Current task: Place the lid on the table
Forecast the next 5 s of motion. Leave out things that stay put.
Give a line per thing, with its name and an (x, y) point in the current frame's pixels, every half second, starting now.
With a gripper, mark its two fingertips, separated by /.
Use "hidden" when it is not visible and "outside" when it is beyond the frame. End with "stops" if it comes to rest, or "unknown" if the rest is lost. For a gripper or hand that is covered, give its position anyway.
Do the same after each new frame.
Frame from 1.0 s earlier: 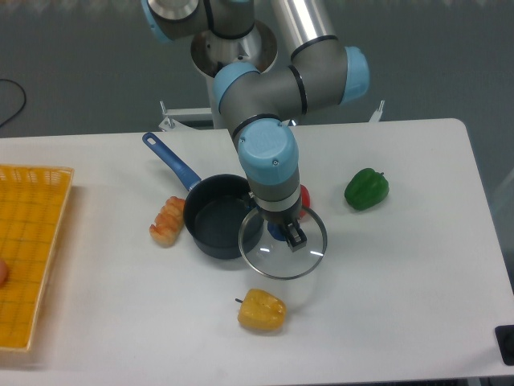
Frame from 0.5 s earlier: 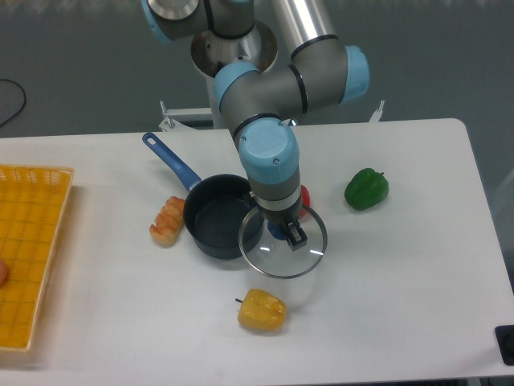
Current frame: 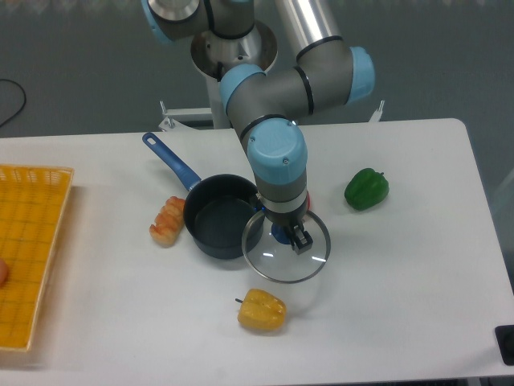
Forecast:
glass lid with blue knob: (286, 246) (289, 253) (290, 255) (293, 257) (301, 257) (313, 257) (314, 258) (315, 260) stops
gripper: (295, 244)/(281, 220) (297, 251)/(283, 228) (300, 254)/(286, 231) (304, 255)/(290, 232) (309, 255)/(297, 235) (328, 253)/(316, 233) (329, 256)/(317, 235) (327, 259)/(315, 238) (328, 261)/(316, 241) (325, 264)/(313, 244) (324, 264)/(312, 243)

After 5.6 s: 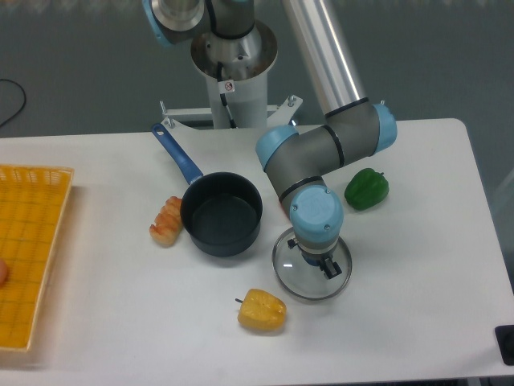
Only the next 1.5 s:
gripper: (323, 264)/(311, 243) (322, 267)/(309, 243) (322, 272)/(304, 240) (325, 272)/(304, 235)

